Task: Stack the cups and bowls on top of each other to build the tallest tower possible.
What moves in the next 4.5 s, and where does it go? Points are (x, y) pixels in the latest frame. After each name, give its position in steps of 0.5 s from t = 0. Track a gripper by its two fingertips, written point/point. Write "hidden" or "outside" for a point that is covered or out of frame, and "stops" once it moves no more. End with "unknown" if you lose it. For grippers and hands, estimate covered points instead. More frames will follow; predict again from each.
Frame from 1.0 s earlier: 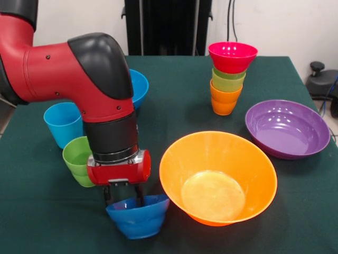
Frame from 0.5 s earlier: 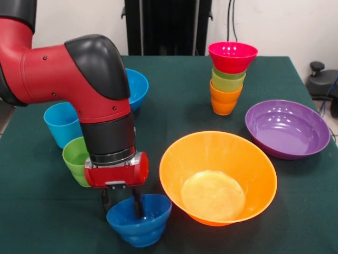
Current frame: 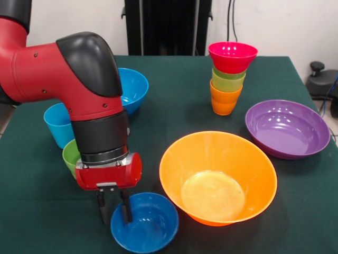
small dark blue bowl: (145, 223) (142, 223) (141, 216) (133, 197) (120, 178) (121, 142) (146, 93) (185, 49) (213, 14) (224, 1)
gripper: (124, 223)/(111, 223) (117, 226)/(117, 226) (119, 222)/(119, 222) (109, 202)/(109, 202) (85, 185)/(85, 185) (85, 146)/(85, 146) (112, 97)/(112, 97) (154, 53)/(154, 53) (185, 11)/(185, 11) outside

